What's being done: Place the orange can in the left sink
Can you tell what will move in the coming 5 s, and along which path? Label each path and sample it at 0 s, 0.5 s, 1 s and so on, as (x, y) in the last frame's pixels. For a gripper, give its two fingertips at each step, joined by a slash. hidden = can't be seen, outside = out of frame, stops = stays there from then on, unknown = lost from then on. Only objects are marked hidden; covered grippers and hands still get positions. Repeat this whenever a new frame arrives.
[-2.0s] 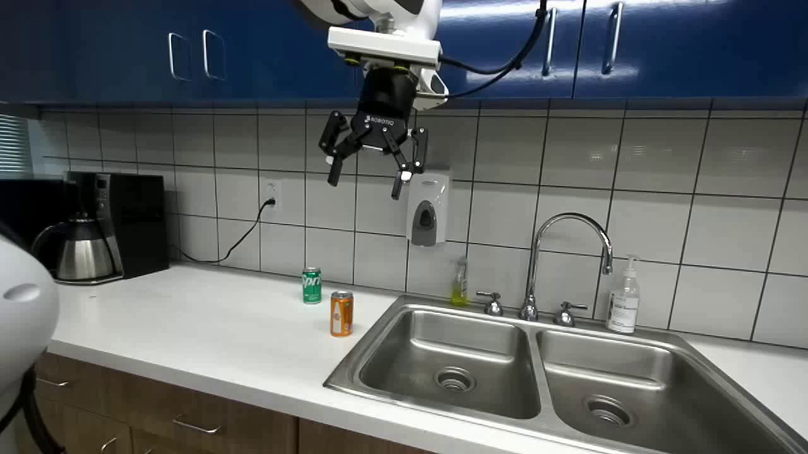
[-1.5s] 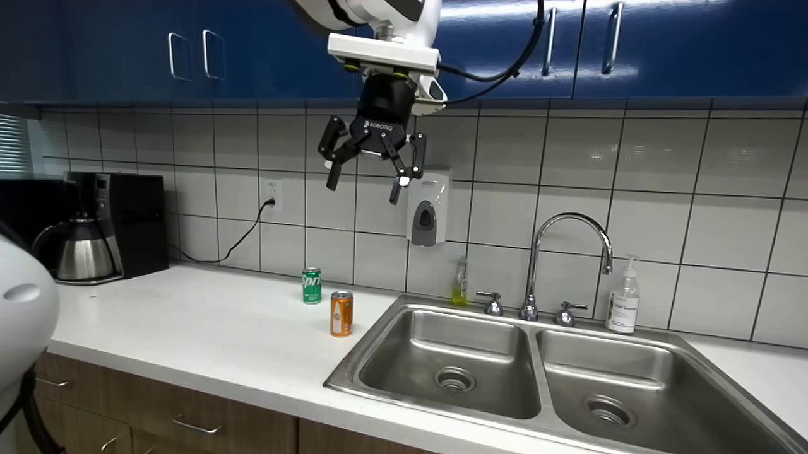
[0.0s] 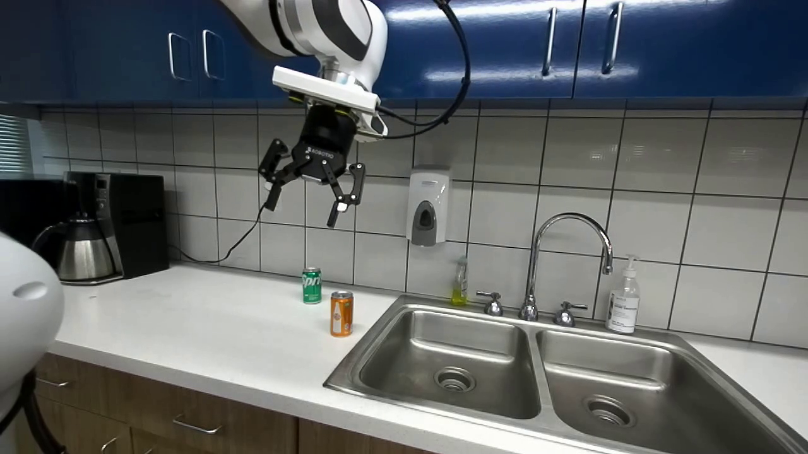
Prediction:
gripper: (331, 227)/(274, 211) (292, 247)/(236, 233) (293, 262)/(243, 250) (309, 279)/(264, 271) (312, 294)/(268, 287) (313, 303)/(272, 297) (324, 303)/(286, 298) (325, 302)/(287, 298) (325, 303)/(287, 299) (324, 304)/(286, 300) (334, 306)/(297, 303)

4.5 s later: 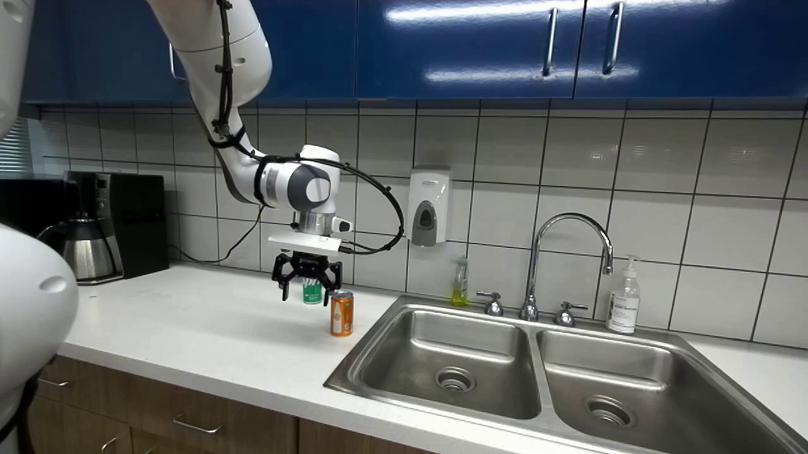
gripper: (325, 304)/(287, 300) (334, 306)/(297, 304) (339, 308)/(302, 306) (344, 307)/(308, 306) (350, 304)/(315, 305) (356, 308)/(322, 309) (360, 306)/(326, 307) (359, 308)/(329, 309) stops

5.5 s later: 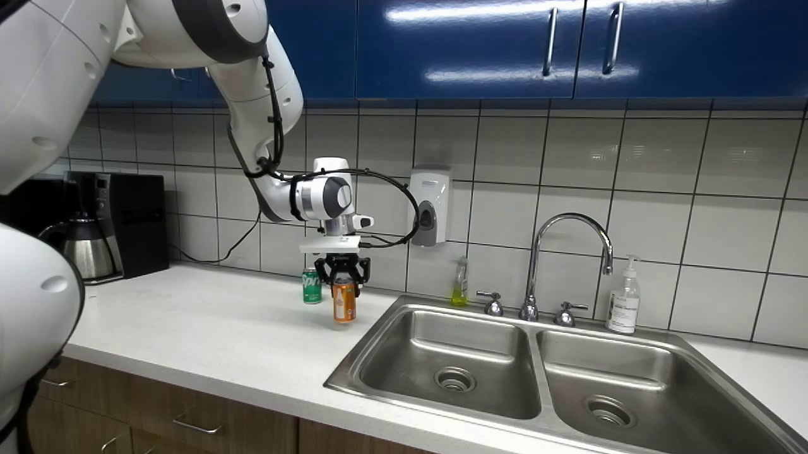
orange soda can: (343, 300) (356, 292) (375, 295) (391, 306) (408, 318) (409, 320) (410, 321) (412, 324) (418, 336) (424, 353) (429, 369)
gripper: (357, 296)/(336, 297) (370, 289)/(349, 290) (390, 292)/(368, 291) (410, 303)/(388, 301) (425, 315)/(403, 312) (429, 318)/(407, 315) (429, 318)/(407, 315) (428, 321)/(407, 317) (433, 333)/(411, 329) (440, 351)/(419, 346) (446, 368)/(425, 362)

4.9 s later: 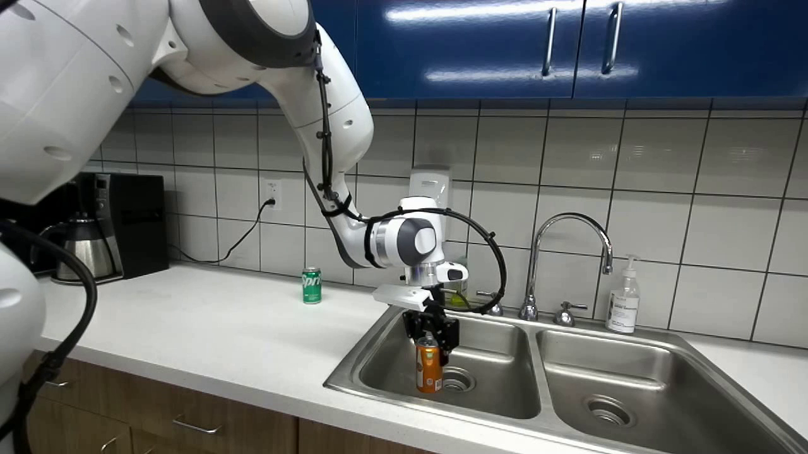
orange soda can: (428, 367) (431, 375) (433, 377) (436, 383) (440, 385) stops
gripper: (445, 364)/(424, 358) (446, 374)/(426, 367) (448, 375)/(429, 369) (451, 385)/(431, 378) (457, 387)/(437, 380) (466, 386)/(437, 375) (471, 372)/(441, 362) (472, 350)/(443, 342) (463, 339)/(432, 332) (449, 332)/(414, 326) (417, 329)/(380, 323)

